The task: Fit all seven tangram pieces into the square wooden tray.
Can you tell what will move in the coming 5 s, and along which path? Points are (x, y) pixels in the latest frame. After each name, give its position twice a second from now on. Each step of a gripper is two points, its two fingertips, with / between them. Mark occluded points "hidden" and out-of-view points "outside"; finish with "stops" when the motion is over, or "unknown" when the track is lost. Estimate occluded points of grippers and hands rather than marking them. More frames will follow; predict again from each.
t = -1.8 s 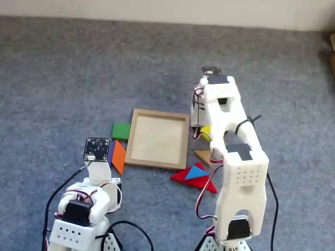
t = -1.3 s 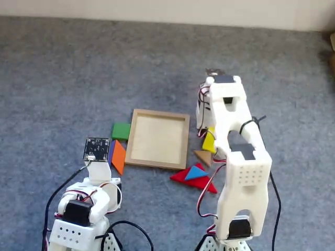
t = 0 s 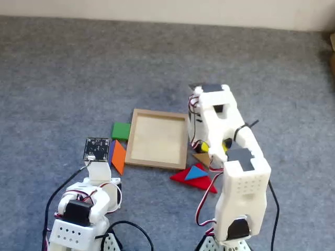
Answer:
large yellow triangle: (214, 144) (214, 144) (212, 139) (193, 140) (177, 140) (173, 139) (172, 142) (174, 142) (175, 141) (175, 141) (177, 139)
right gripper: (199, 148)/(227, 143) (202, 145)/(226, 142) (202, 139)/(221, 135) (182, 138)/(200, 134) (166, 136)/(183, 136) (163, 134)/(181, 137) (162, 139)/(181, 137) (170, 143)/(189, 137) (189, 142)/(208, 136) (171, 155)/(184, 150) (176, 155)/(187, 151)

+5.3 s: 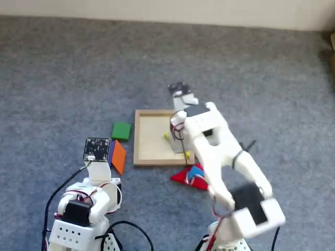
large yellow triangle: (180, 135) (180, 135) (180, 135) (179, 132) (178, 131) (178, 130) (178, 130) (177, 130) stops
large red triangle: (195, 178) (195, 178) (195, 178) (195, 178) (195, 178) hidden hidden hidden (183, 172) (178, 171) (173, 172)
small blue triangle: (196, 173) (196, 173) (195, 172) (200, 163) hidden hidden hidden hidden hidden hidden (202, 158)
right gripper: (183, 150)/(194, 145) (195, 164)/(206, 160) (194, 173)/(205, 168) (204, 168)/(215, 164) (204, 172)/(215, 166) (196, 175)/(208, 167) (187, 178)/(202, 167) (181, 181)/(197, 167) (180, 178)/(194, 165) (178, 178)/(192, 165) (180, 187)/(194, 175)

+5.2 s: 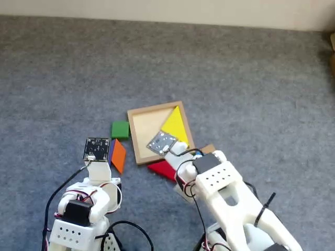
large red triangle: (172, 172) (172, 172) (171, 171) (171, 170) hidden hidden hidden (175, 182) stops
right gripper: (181, 191)/(195, 178) (168, 179)/(183, 165) (162, 175)/(178, 161) (159, 173)/(175, 159) (159, 174)/(174, 160) (159, 176)/(173, 161) (161, 180)/(175, 165) (165, 186)/(178, 172) stops

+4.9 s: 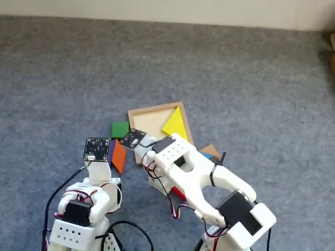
large red triangle: (175, 183) (177, 183) (180, 182) (168, 154) (160, 138) (160, 139) (161, 142) (161, 143) hidden hidden (168, 146)
right gripper: (165, 186)/(178, 173) (167, 186)/(180, 173) (170, 185)/(182, 172) (165, 162)/(172, 146) (161, 148)/(166, 130) (160, 148)/(164, 131) (158, 148)/(163, 129) (147, 132)/(157, 121) (143, 144)/(152, 136) (148, 147)/(156, 140) (158, 139)/(166, 131)

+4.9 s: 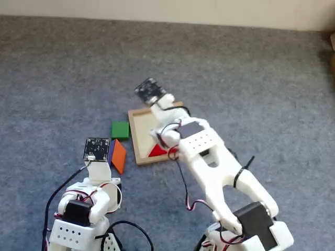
small tan triangle: hidden hidden hidden hidden (210, 152) (210, 152) (209, 149) (208, 146) (207, 146) hidden (165, 135)
right gripper: (158, 138)/(166, 130) (161, 145)/(168, 137) (162, 149)/(169, 140) (162, 150)/(169, 141) (186, 143)/(199, 138) (197, 146)/(215, 143) (198, 149)/(217, 147) (198, 149)/(215, 147) (200, 149)/(213, 147) (192, 140)/(204, 137) (169, 136)/(181, 132)

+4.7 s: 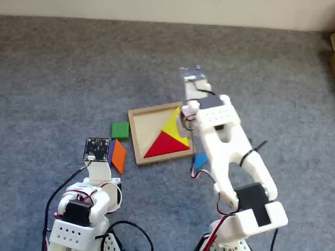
small tan triangle: hidden (165, 135) hidden (152, 135) (151, 136) (151, 136) (151, 133) (154, 128) (156, 125) (154, 125) (153, 123)
right gripper: (186, 133)/(197, 130) (159, 137)/(170, 133) (152, 137)/(163, 132) (146, 136)/(159, 131) (149, 131)/(163, 126) (149, 134)/(161, 128) (147, 133)/(158, 128) (152, 129)/(161, 123) (154, 130)/(162, 124) (152, 125)/(161, 120) (157, 113)/(166, 109)

